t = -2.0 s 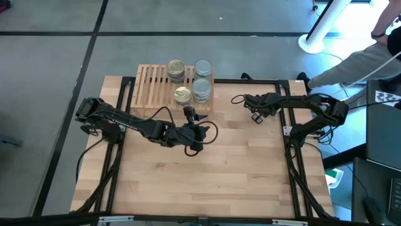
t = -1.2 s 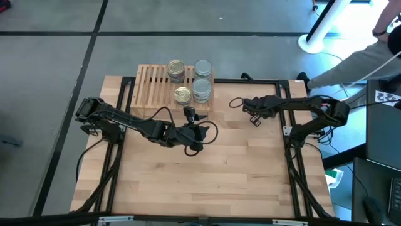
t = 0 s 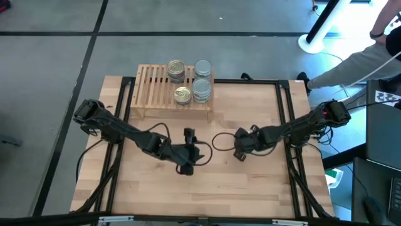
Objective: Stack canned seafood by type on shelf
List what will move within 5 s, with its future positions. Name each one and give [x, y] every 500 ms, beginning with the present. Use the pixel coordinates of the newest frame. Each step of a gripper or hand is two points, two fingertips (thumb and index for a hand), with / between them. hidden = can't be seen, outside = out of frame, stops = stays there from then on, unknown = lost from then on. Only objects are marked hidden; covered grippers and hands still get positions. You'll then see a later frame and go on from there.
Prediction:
robot's left gripper: [205, 143]/[205, 154] [212, 158]/[210, 167] [223, 154]/[220, 162] [232, 152]/[230, 162] [237, 155]/[234, 164] [235, 153]/[232, 162] [232, 153]/[230, 159] [232, 153]/[230, 158] [231, 155]/[231, 156] stops
robot's right gripper: [241, 145]/[241, 144] [233, 159]/[233, 158] [234, 158]/[234, 158] [244, 154]/[244, 153] [257, 159]/[257, 158] [254, 161]/[254, 156] [248, 169]/[247, 158] [246, 170]/[244, 159] [246, 170]/[244, 159] [242, 166]/[240, 155] [240, 164]/[238, 154]

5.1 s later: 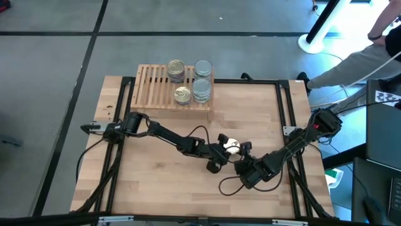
person's hand: [383, 44]/[385, 48] [383, 43]/[385, 46] [383, 43]/[386, 47] [384, 45]/[387, 49] [385, 44]/[388, 47] [385, 43]/[388, 47] [385, 44]/[387, 48] [383, 37]/[385, 41] [379, 18]/[381, 22] [379, 34]/[378, 39] [379, 63]/[375, 68]

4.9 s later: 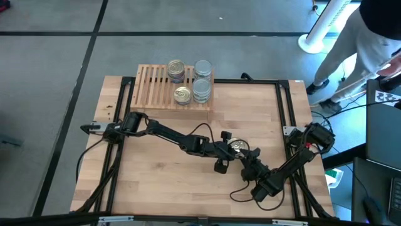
gold-lidded pink seafood can: [237, 147] [237, 147] [237, 146] [237, 145] [235, 145] [234, 146] [233, 146] [233, 147] [232, 148] [231, 149] [226, 148]
person's hand: [382, 69]/[377, 73] [366, 50]/[365, 55] [336, 42]/[339, 47] [288, 27]/[290, 32] [290, 10]/[294, 15] [288, 6]/[291, 11] outside [328, 13]/[323, 21] outside outside outside
robot's left gripper: [237, 153]/[237, 153] [237, 153]/[237, 153] [237, 153]/[237, 153] [237, 151]/[237, 153] [234, 150]/[231, 157] [228, 145]/[225, 153] [229, 146]/[226, 155] [229, 146]/[226, 154] [229, 146]/[226, 153] [229, 148]/[226, 153] [225, 149]/[223, 155]

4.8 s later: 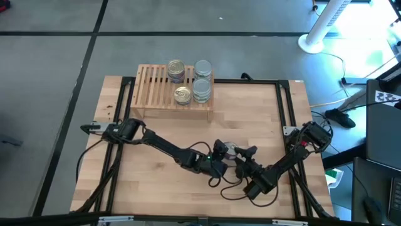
gold-lidded pink seafood can: [229, 150] [221, 146] [209, 134] [191, 114] [182, 102] [181, 96] [180, 92] stops
robot's left gripper: [228, 149]/[225, 155] [219, 145]/[216, 151] [207, 134]/[207, 140] [188, 111]/[189, 117] [176, 98]/[177, 104] [173, 90]/[174, 97] [178, 90]/[178, 97] [179, 91]/[179, 99] [180, 92]/[179, 101] [183, 91]/[182, 101] [184, 91]/[182, 100]
robot's right gripper: [232, 155]/[235, 148] [234, 157]/[236, 149] [240, 150]/[243, 142] [246, 145]/[250, 136] [246, 151]/[246, 140] [247, 138]/[246, 127] [251, 131]/[250, 120] [252, 131]/[252, 120] [252, 131]/[252, 120] [245, 126]/[246, 115] [213, 131]/[214, 119]

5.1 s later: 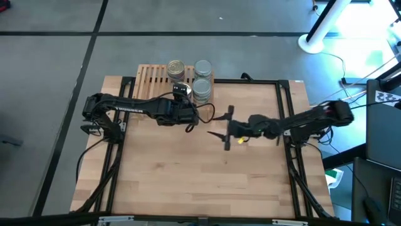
robot's left gripper: [184, 91]/[182, 100] [184, 91]/[182, 100] [184, 90]/[182, 99] [185, 90]/[184, 100] [184, 91]/[183, 101] [177, 91]/[178, 102] [147, 99]/[152, 110] [157, 116]/[160, 126] [162, 120]/[164, 125] [155, 116]/[155, 116] [155, 118]/[155, 118]
robot's right gripper: [208, 131]/[209, 120] [195, 126]/[197, 114] [194, 126]/[196, 115] [195, 127]/[196, 116] [195, 127]/[196, 116] [198, 123]/[200, 112] [223, 114]/[226, 103] [256, 105]/[261, 95] [264, 109]/[268, 100] [258, 115]/[261, 106] [253, 116]/[254, 114]

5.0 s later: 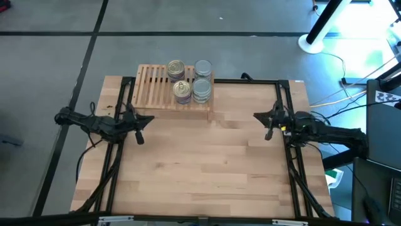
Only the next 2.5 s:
robot's right gripper: [253, 116]/[254, 114] [250, 120]/[250, 119] [249, 127]/[249, 126] stops

